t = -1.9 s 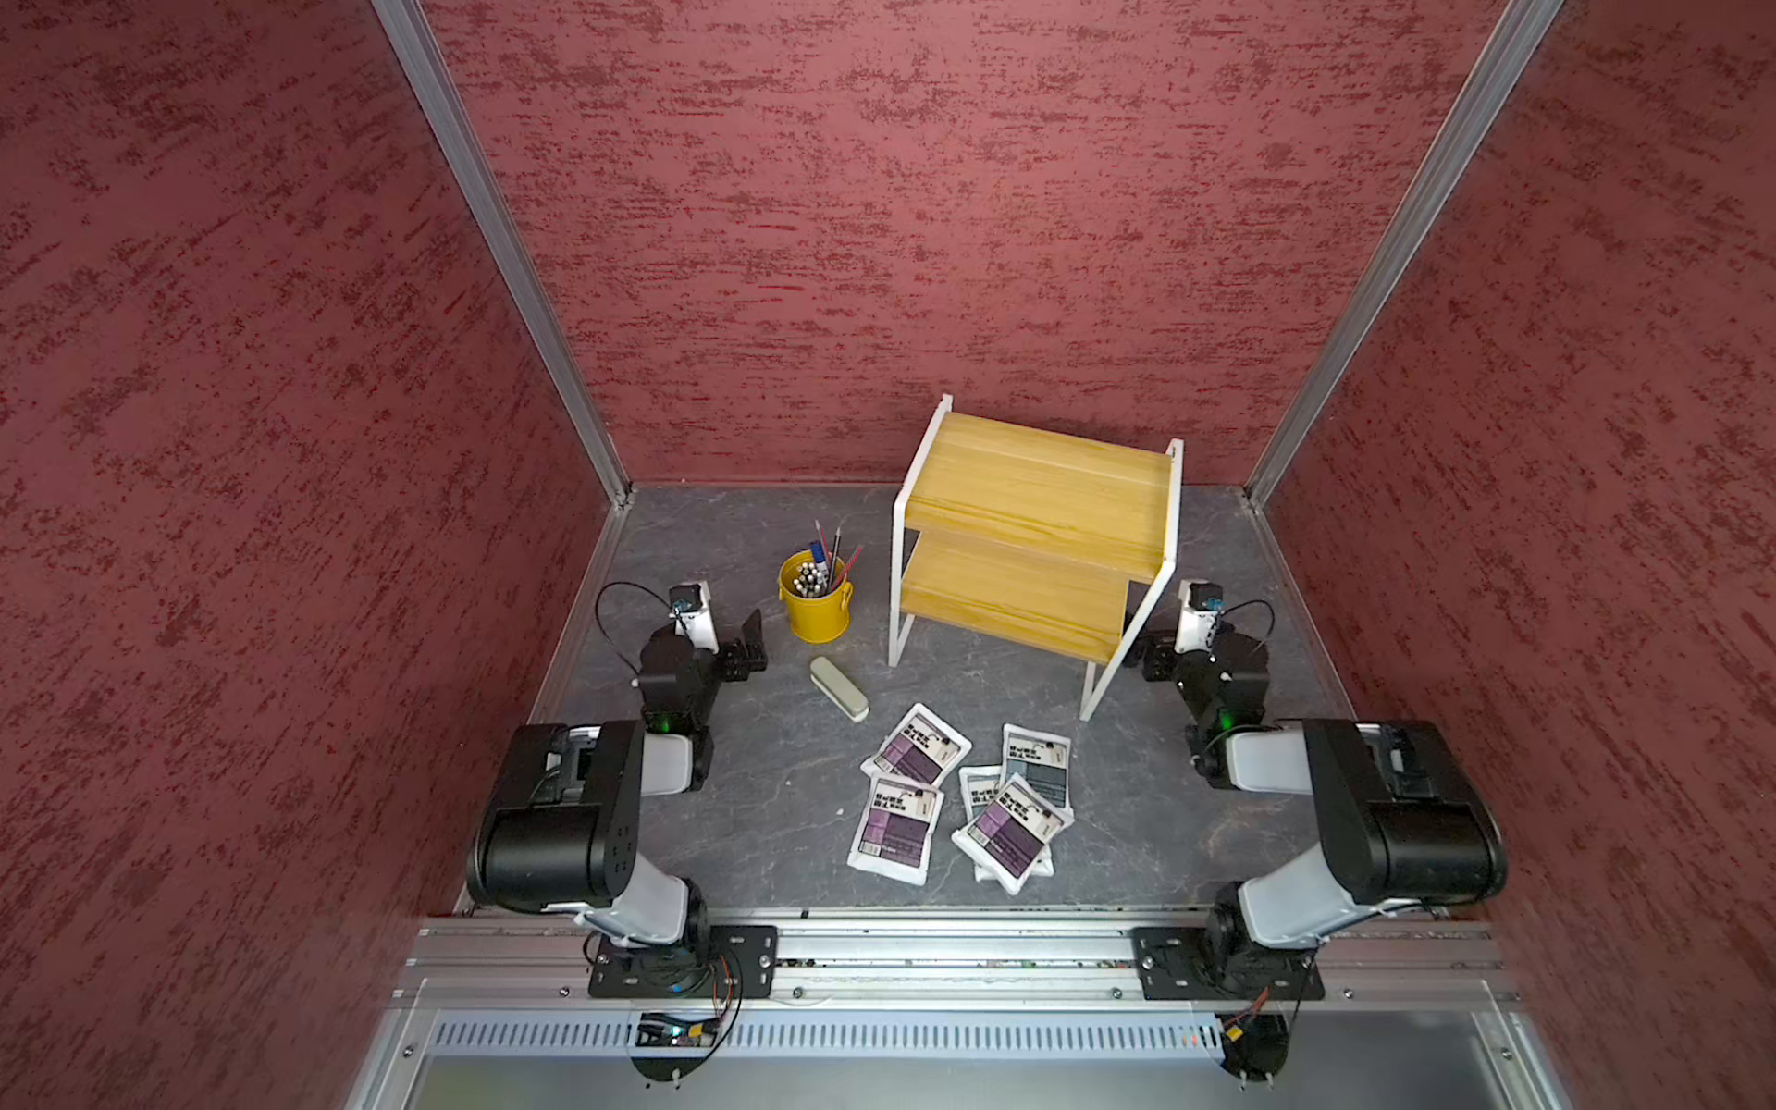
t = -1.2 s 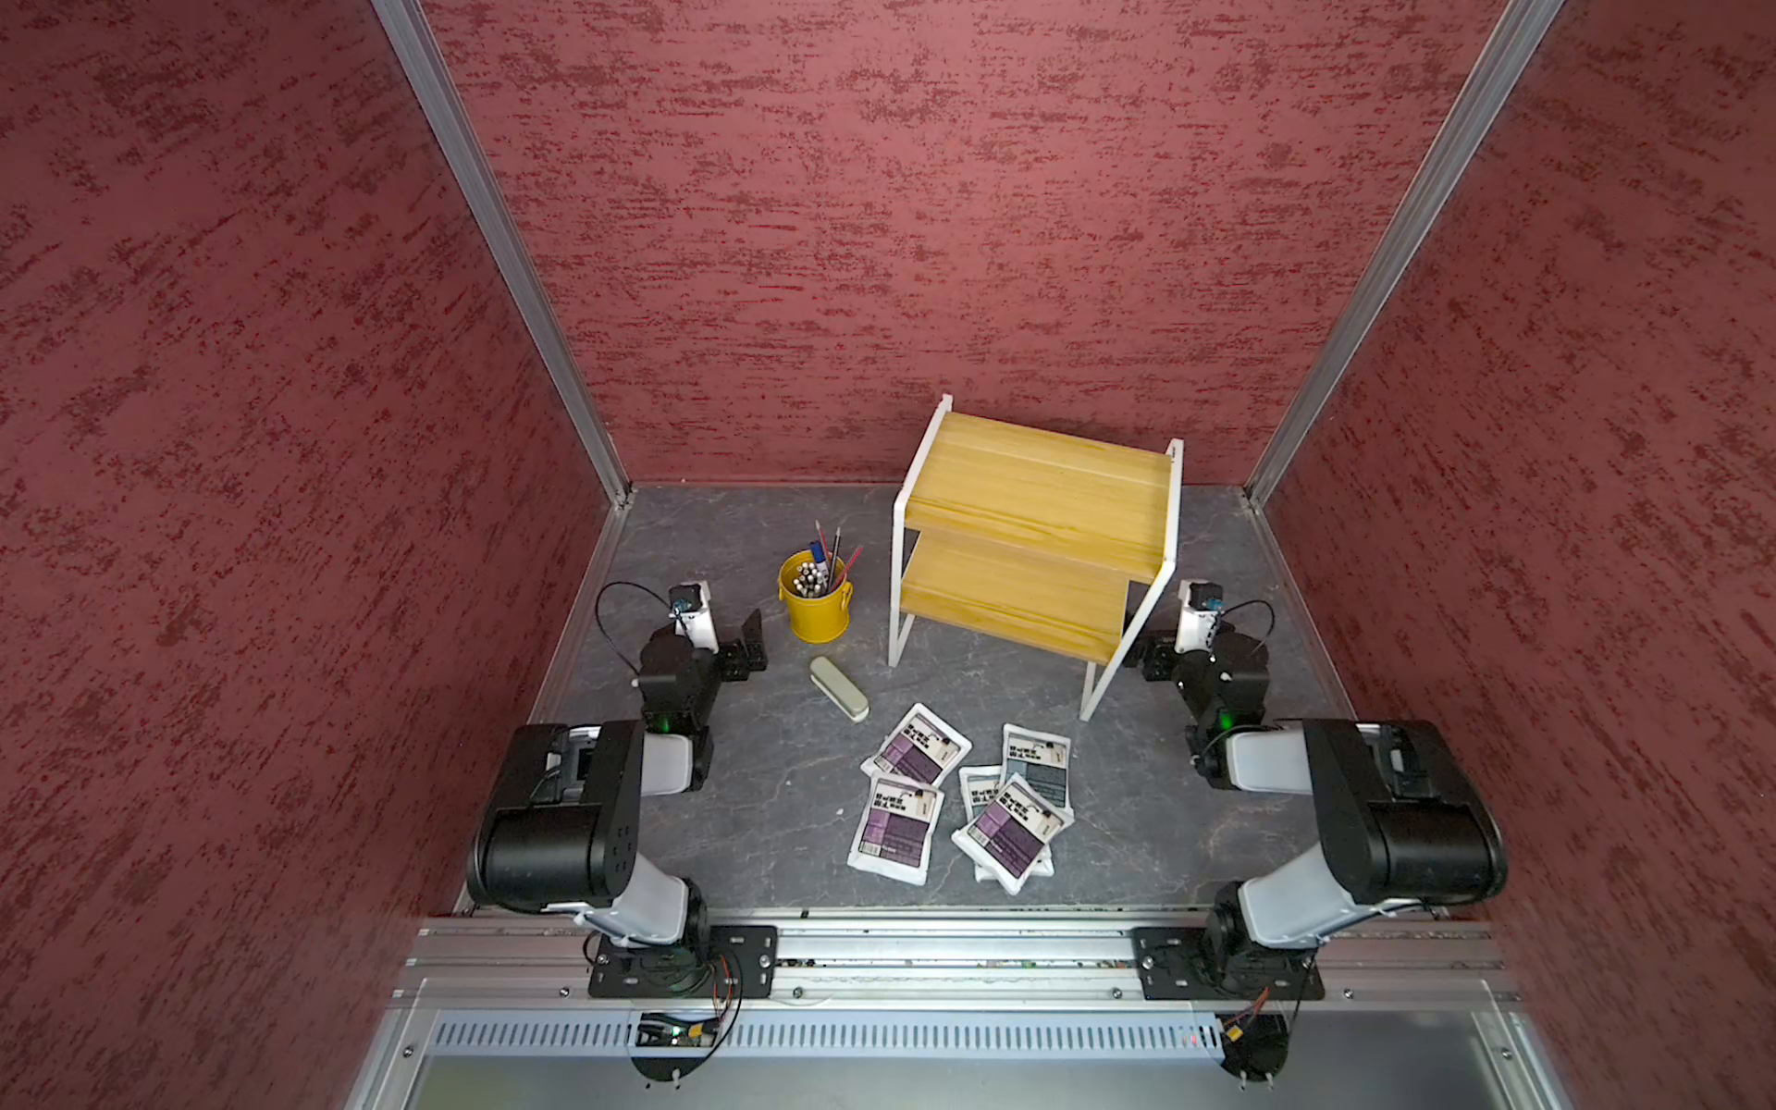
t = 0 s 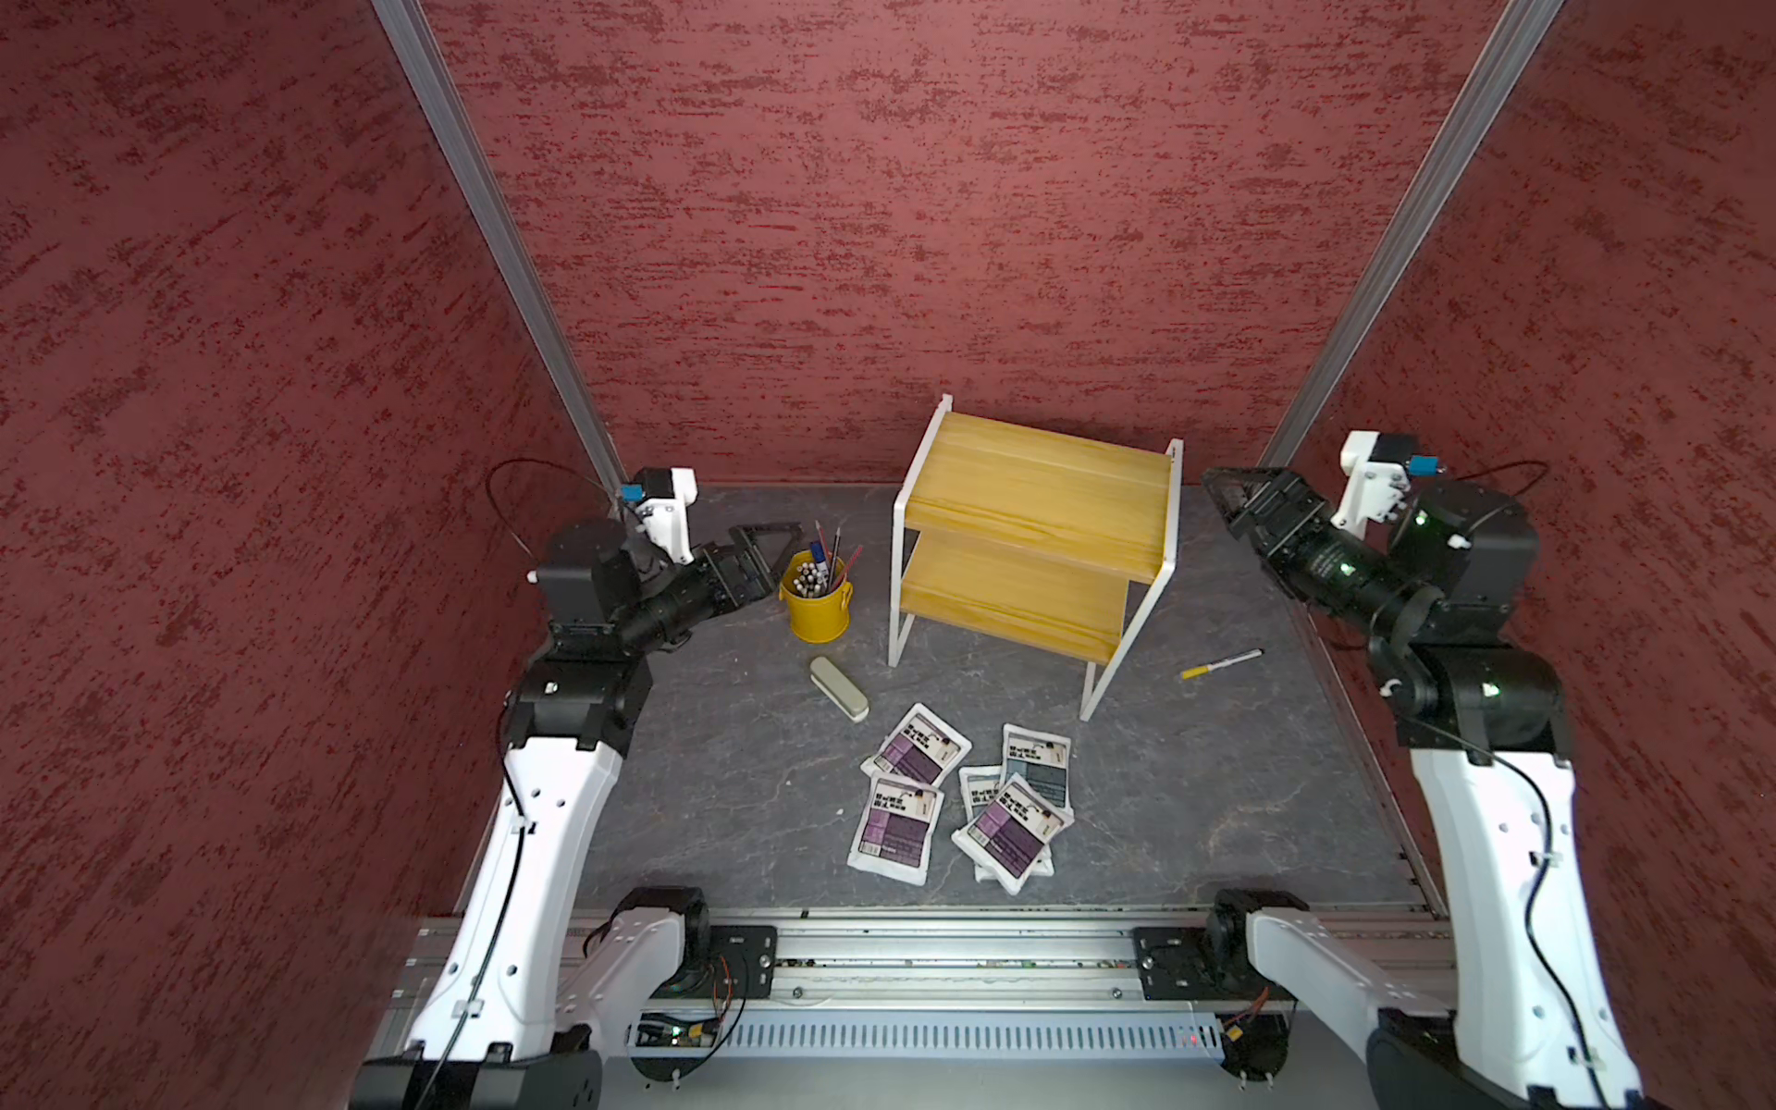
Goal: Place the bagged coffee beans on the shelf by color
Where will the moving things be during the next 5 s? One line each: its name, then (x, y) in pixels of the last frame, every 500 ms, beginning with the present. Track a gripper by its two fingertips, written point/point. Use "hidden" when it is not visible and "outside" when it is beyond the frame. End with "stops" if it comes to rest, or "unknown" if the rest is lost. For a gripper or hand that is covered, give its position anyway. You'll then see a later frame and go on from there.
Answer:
wooden two-tier shelf: (1032, 547) (1032, 547) (1032, 547) (1032, 547) (1015, 549) (985, 549) (967, 549) stops
robot's left gripper: (756, 548)/(801, 530) (859, 484)/(901, 468) (902, 487)/(954, 470) (913, 503)/(971, 490) (906, 529)/(964, 516) (870, 547)/(932, 532) (844, 560)/(907, 543) (797, 526)/(851, 499) (761, 543)/(815, 525) (851, 762)/(902, 762) (936, 834)/(1000, 843)
robot's right gripper: (1207, 472)/(1243, 518) (1162, 487)/(1191, 542) (1134, 510)/(1165, 564) (1113, 518)/(1146, 571) (1086, 512)/(1122, 560) (1048, 512)/(1086, 557) (1024, 503)/(1065, 546) (1046, 502)/(1095, 541) (1128, 487)/(1192, 519) (1097, 733)/(1150, 771) (1051, 836)/(1104, 870)

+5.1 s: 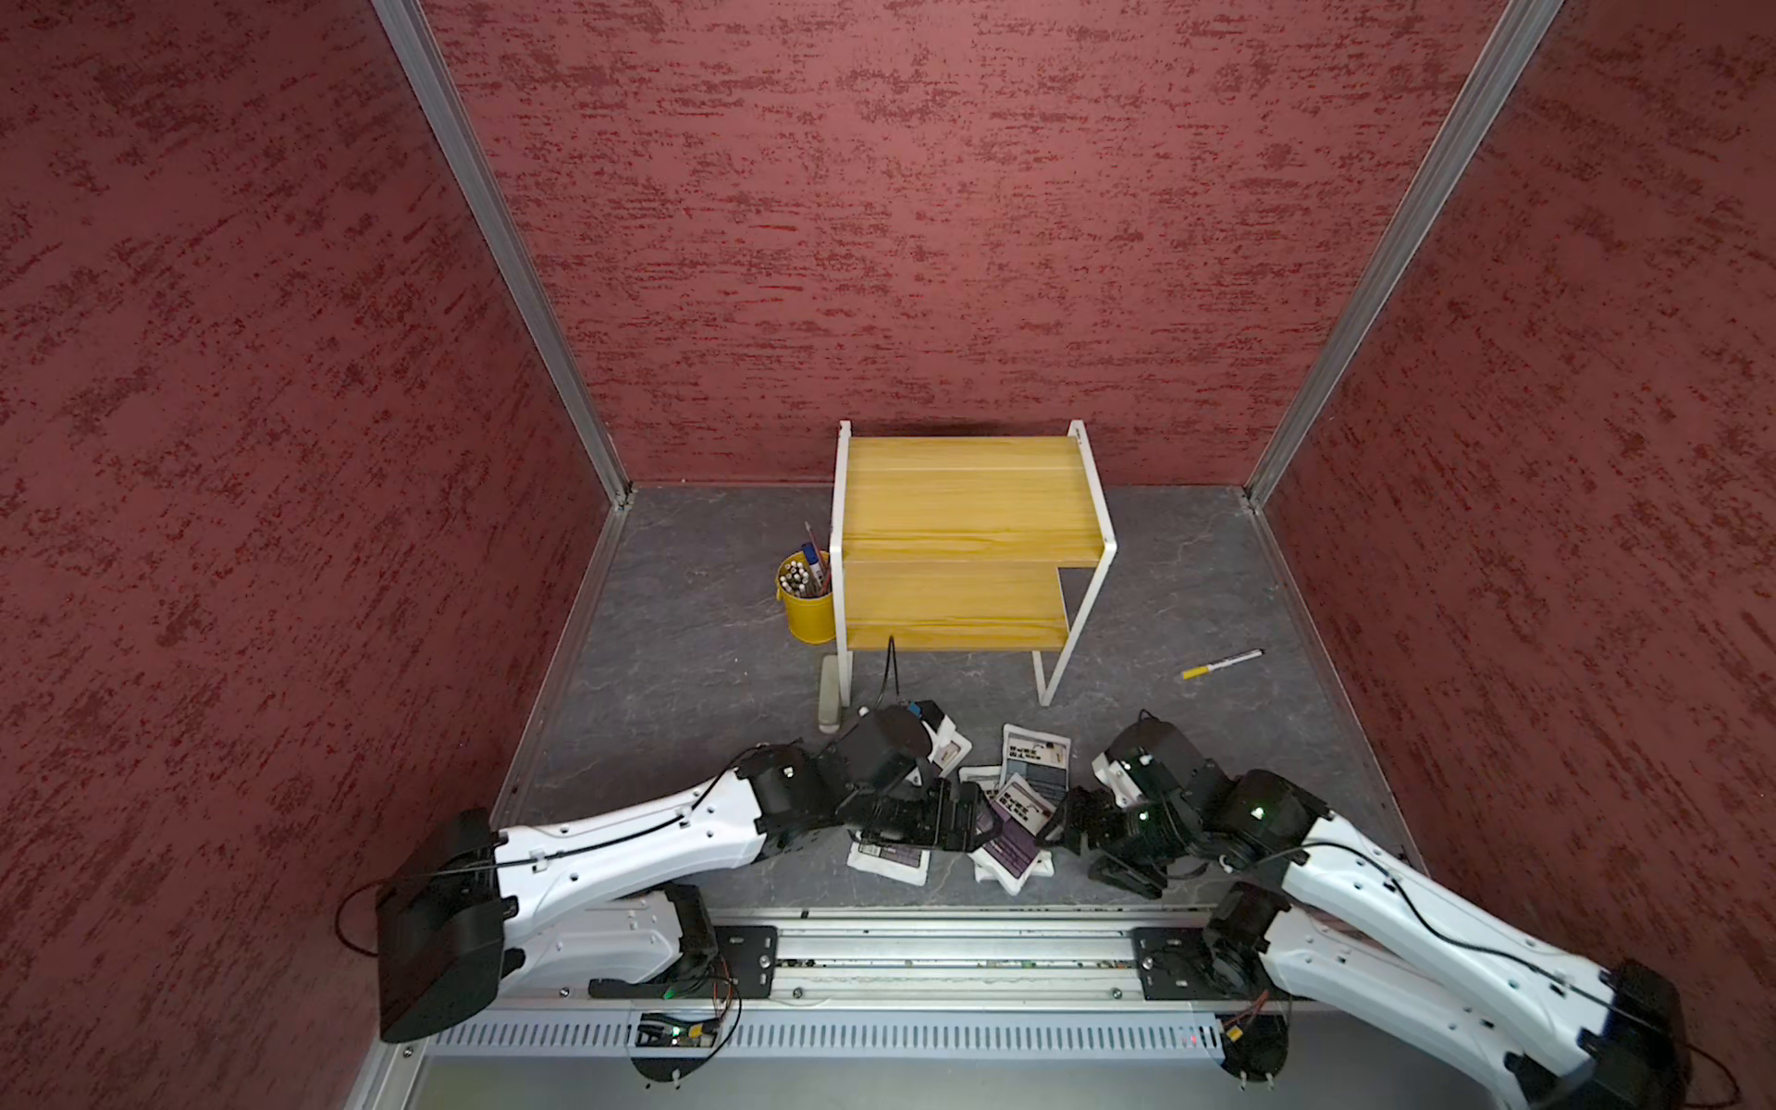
purple coffee bag: (1010, 830) (1010, 830) (1010, 832) (1007, 832) (1013, 827) (1005, 752) (938, 566) (910, 486) (893, 503) stops
robot's left gripper: (939, 826)/(1001, 829) (953, 830)/(1015, 827) (967, 831)/(1028, 828) (975, 830)/(1036, 826) (972, 816)/(1032, 811) (916, 734)/(959, 720) (824, 655)/(851, 625) (800, 654)/(831, 618) stops
robot's right gripper: (1037, 845)/(1088, 876) (1020, 840)/(1060, 867) (1013, 832)/(1044, 854) (1018, 827)/(1038, 840) (1031, 816)/(1036, 819) (1020, 744)/(1022, 745) (964, 554)/(966, 555) (934, 472)/(936, 473) (917, 486)/(919, 488) (906, 477)/(923, 494) (899, 472)/(920, 494)

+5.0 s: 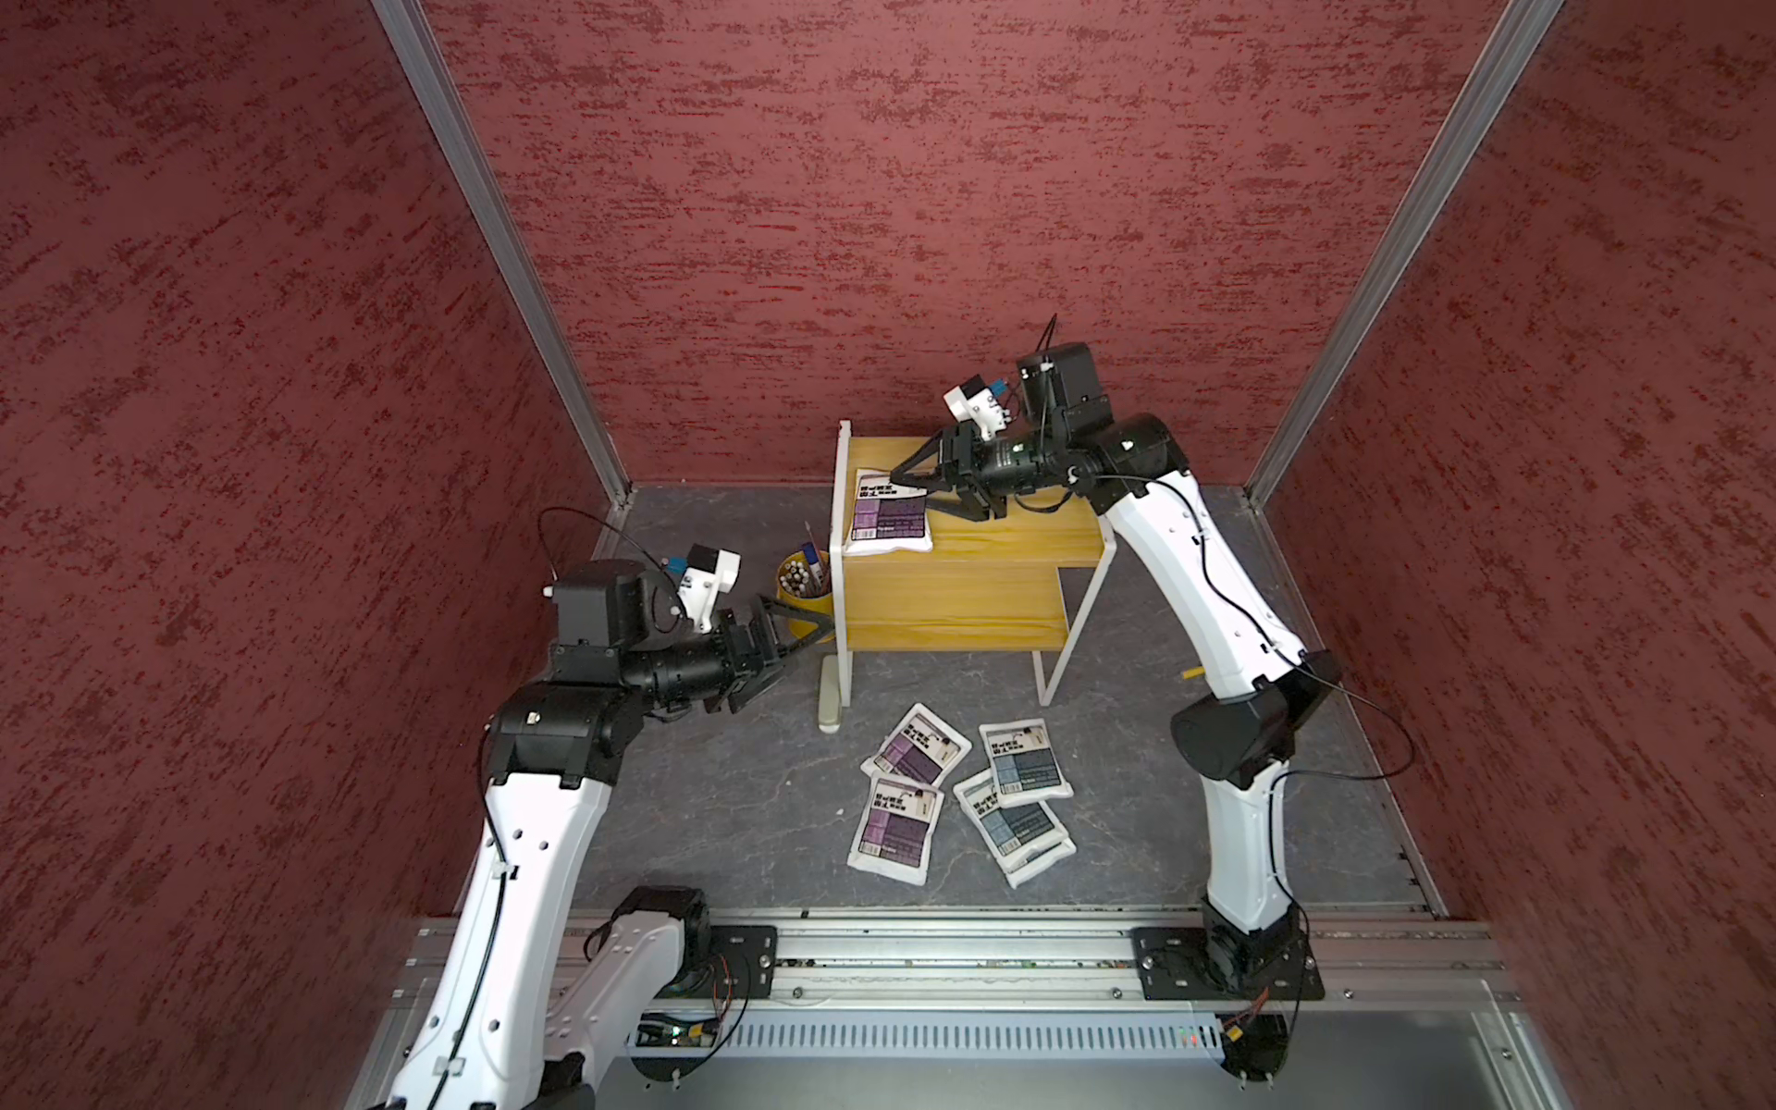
robot's left gripper: (796, 659)/(829, 623) (795, 660)/(829, 624) (795, 659)/(829, 623) (800, 658)/(833, 624) (847, 729)/(896, 709) (832, 803)/(892, 775) (837, 818)/(894, 787) (850, 823)/(905, 791) (858, 827)/(911, 794) stops
robot's right gripper: (900, 472)/(920, 493) (909, 469)/(941, 494) (896, 485)/(931, 506) (916, 475)/(956, 491) (937, 573)/(981, 572) (965, 782)/(1008, 782) (911, 837)/(950, 844) (897, 843)/(933, 852) (900, 847)/(934, 856) (892, 840)/(916, 847) (906, 836)/(917, 839)

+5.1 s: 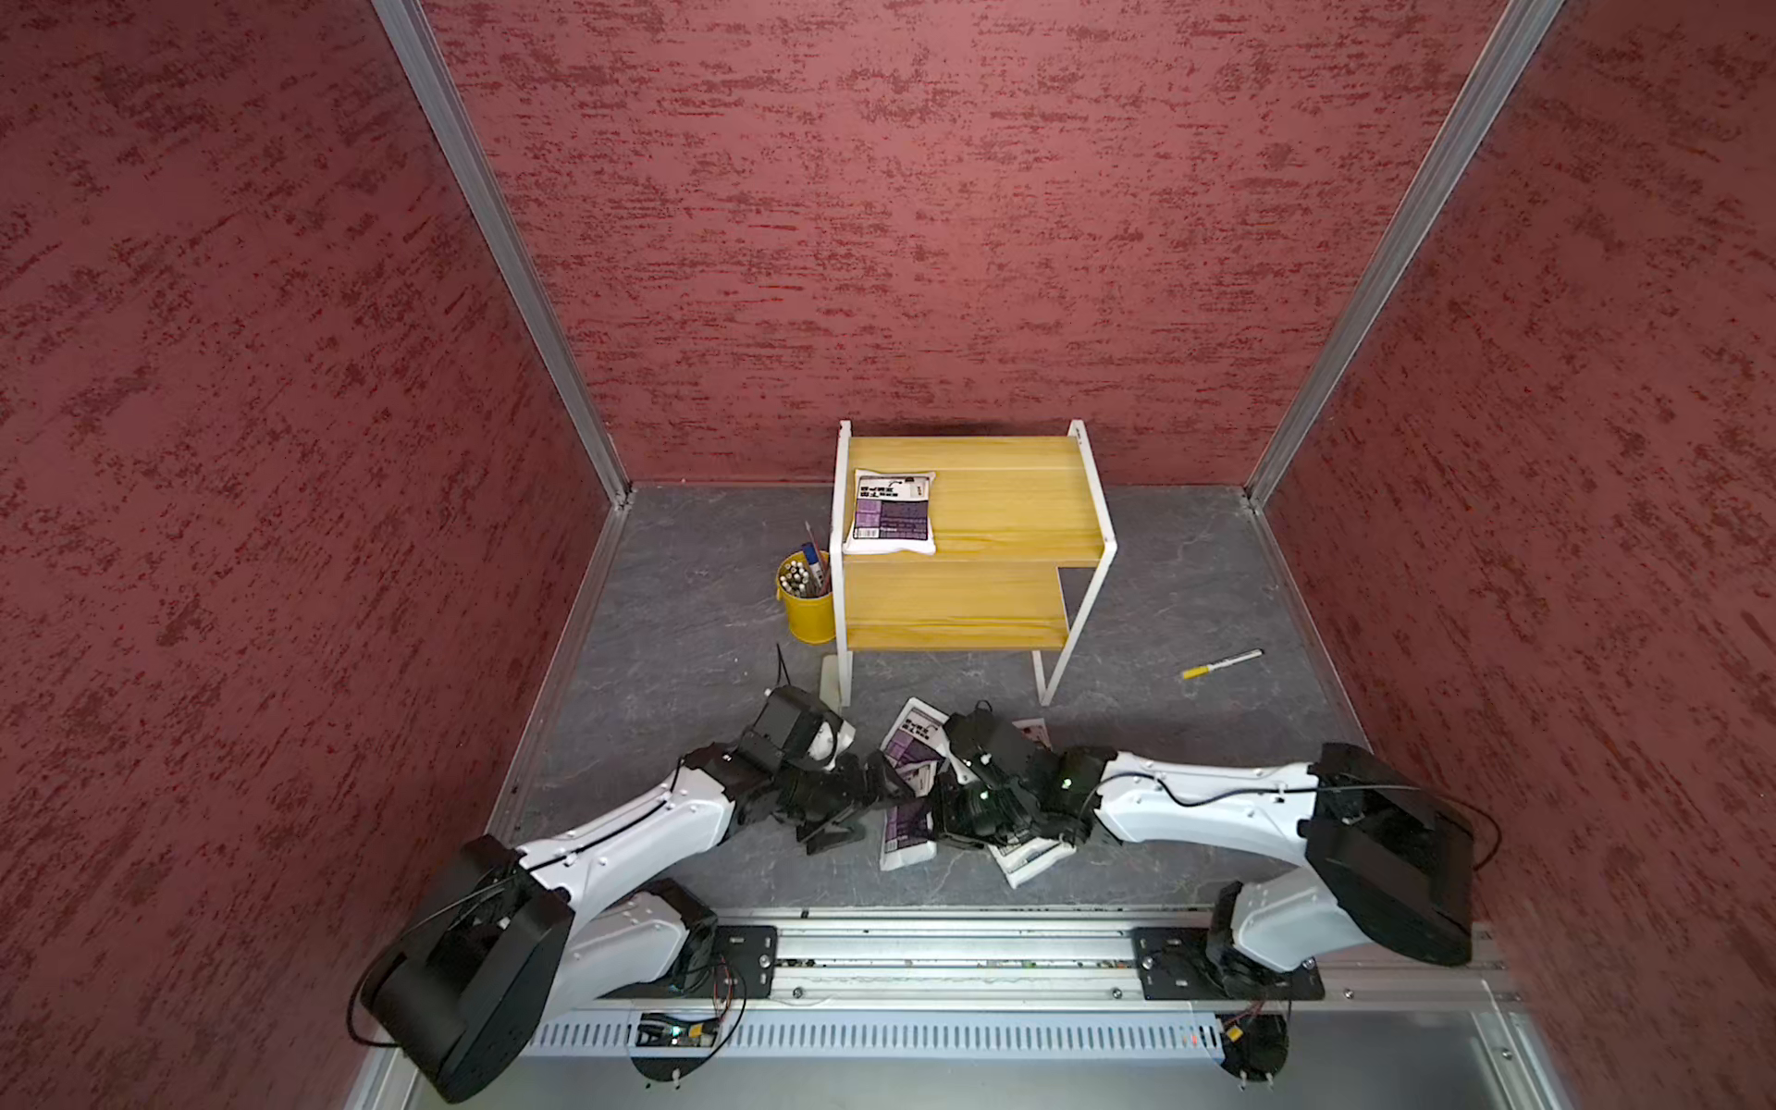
purple coffee bag: (913, 819) (928, 788) (937, 695) (946, 555) (961, 528) (976, 502) (981, 497) (977, 505) stops
robot's left gripper: (864, 833)/(914, 798) (854, 803)/(898, 768) (858, 727)/(889, 697) (849, 644)/(875, 615) (832, 634)/(856, 599) (831, 642)/(854, 606) (832, 649)/(855, 612) (833, 654)/(855, 617) (838, 674)/(865, 638) (850, 742)/(897, 721) (857, 750)/(906, 730)
robot's right gripper: (908, 832)/(918, 835) (928, 816)/(933, 817) (939, 714)/(943, 714) (965, 541)/(971, 542) (996, 463)/(999, 464) (1008, 482)/(1010, 483) (997, 486)/(1017, 503) (979, 510)/(1003, 527) (1003, 501)/(1035, 516) (998, 621)/(1030, 628) (999, 751)/(1033, 764)

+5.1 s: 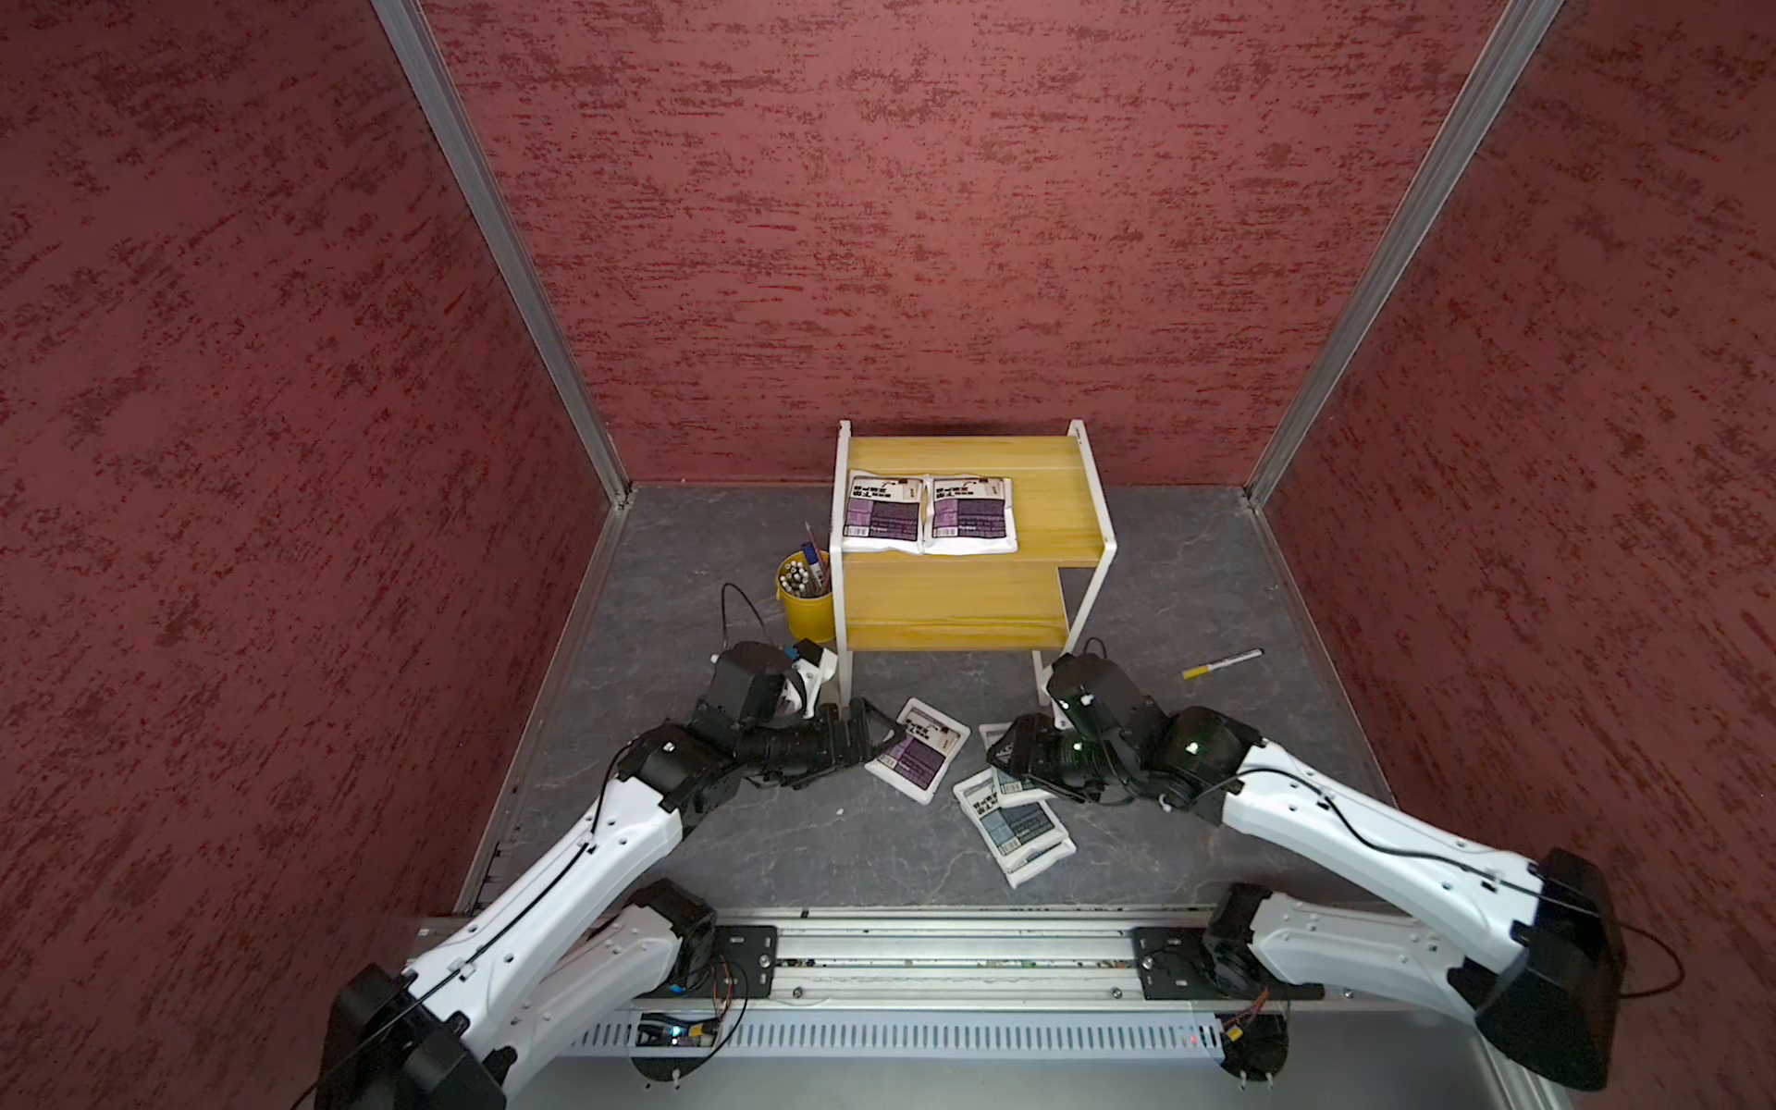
purple coffee bag: (916, 749) (916, 749) (916, 749) (916, 749) (916, 749) (917, 749) (916, 749) (910, 746) (910, 744) (916, 744) (957, 731)
robot's left gripper: (854, 754)/(904, 734) (852, 750)/(904, 735) (859, 742)/(912, 730) (869, 747)/(923, 742) (879, 739)/(933, 737) (875, 755)/(934, 757) (876, 746)/(935, 745) (885, 741)/(943, 739) (887, 746)/(944, 745) (892, 752)/(945, 744) (879, 732)/(922, 724)
robot's right gripper: (987, 758)/(1020, 771) (943, 762)/(971, 778) (921, 773)/(948, 789) (911, 776)/(938, 792) (915, 770)/(940, 786) (925, 764)/(950, 781) (924, 752)/(946, 767) (911, 744)/(927, 757) (911, 754)/(920, 761) (919, 754)/(921, 755) (959, 748)/(961, 749)

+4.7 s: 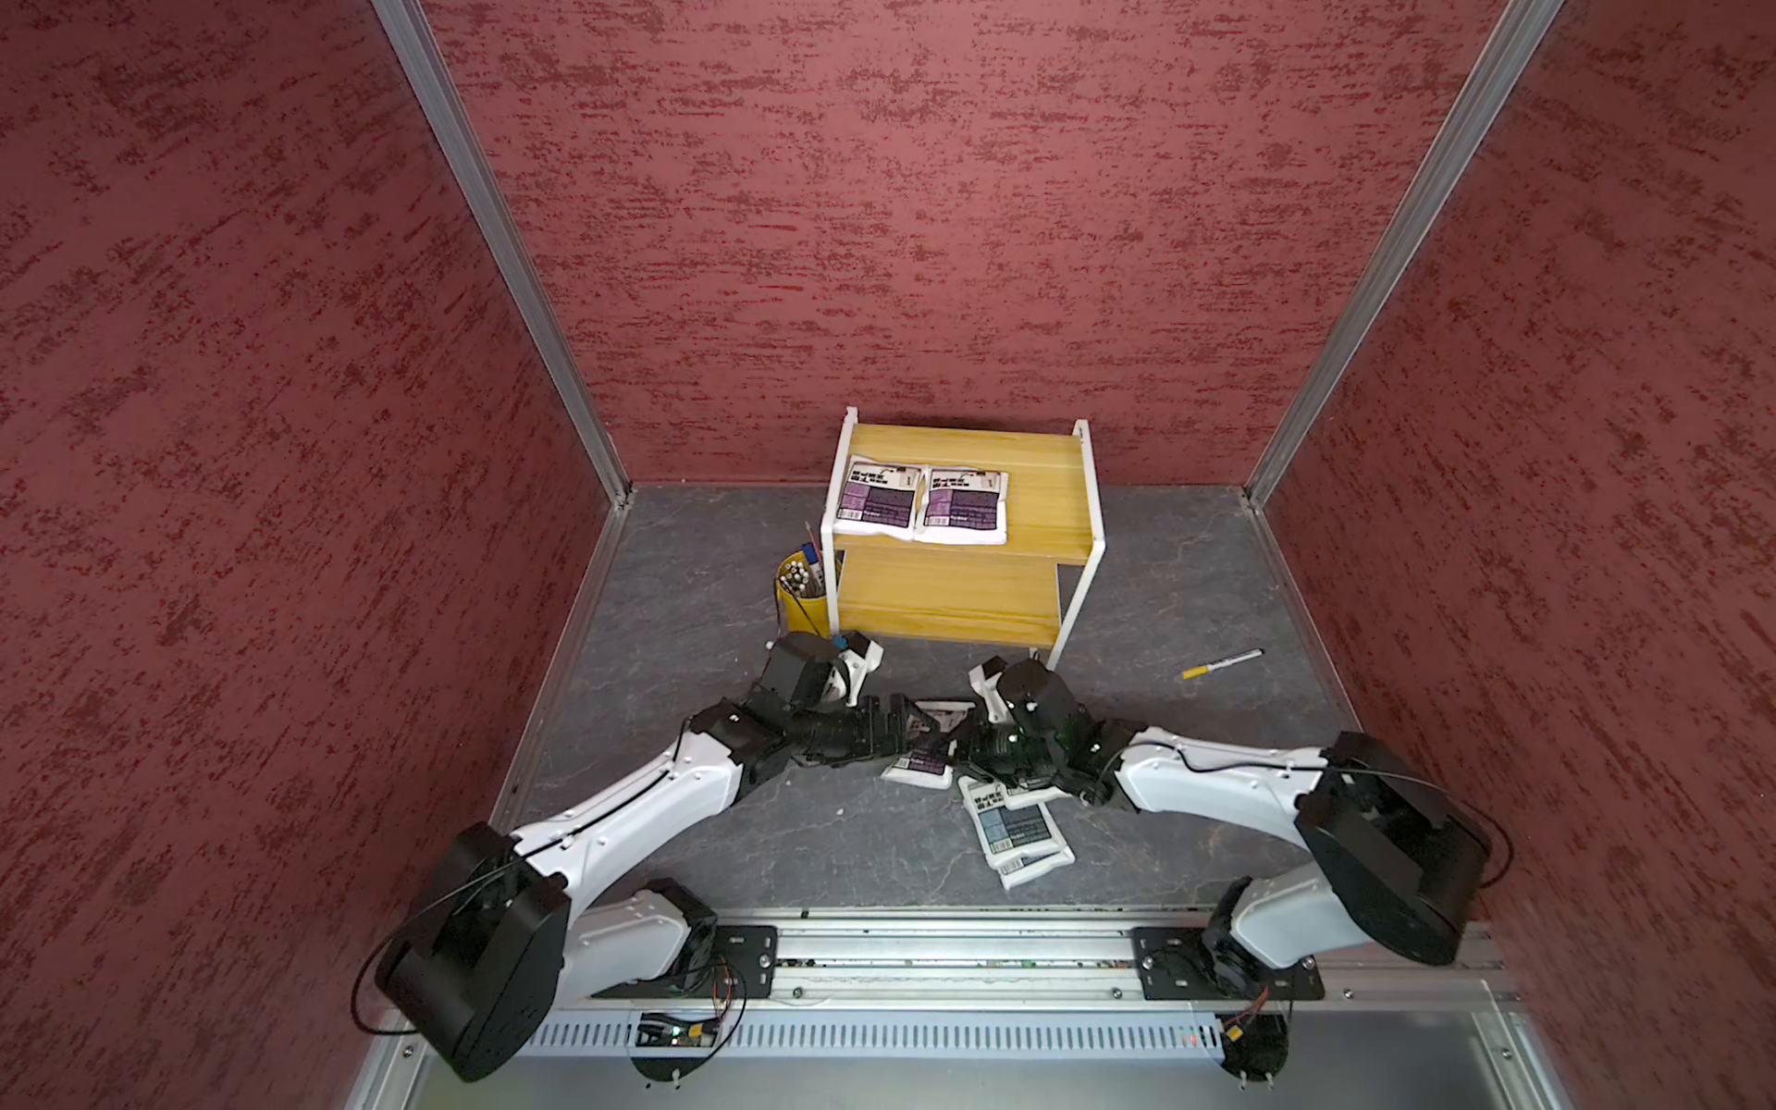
purple coffee bag: (927, 741) (977, 724) (999, 605) (1024, 472) (1038, 475) (1052, 479) stops
robot's left gripper: (890, 740)/(938, 730) (869, 730)/(909, 719) (870, 671)/(892, 653) (864, 651)/(884, 626) (861, 597)/(882, 570) (856, 592)/(879, 562) (855, 604)/(877, 575) (853, 611)/(876, 581) (852, 618)/(876, 587) stops
robot's right gripper: (929, 752)/(931, 754) (980, 741)/(982, 741) (1006, 619)/(1009, 619) (1031, 480)/(1033, 481) (1071, 457)/(1073, 459) (1070, 480)/(1072, 481) (1066, 491)/(1071, 494) (1064, 487)/(1080, 497) (1068, 478)/(1087, 490) stops

